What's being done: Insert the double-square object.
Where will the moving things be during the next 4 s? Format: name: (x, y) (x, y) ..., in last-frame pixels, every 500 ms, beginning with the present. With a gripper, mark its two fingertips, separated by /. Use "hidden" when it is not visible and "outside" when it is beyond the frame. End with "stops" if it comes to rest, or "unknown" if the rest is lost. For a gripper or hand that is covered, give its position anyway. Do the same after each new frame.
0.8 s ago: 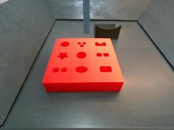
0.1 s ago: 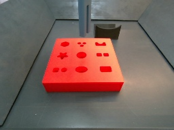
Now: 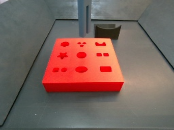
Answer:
blue-grey two-pronged double-square peg: (85, 4) (83, 8) (82, 11) (90, 16) (98, 21) (102, 25) (104, 29) (106, 33) (107, 42)
robot gripper: outside outside outside outside (103, 14)/(101, 11) (105, 18)/(103, 15) (107, 23)/(105, 19) (109, 27)/(107, 24) (109, 37)/(108, 34)

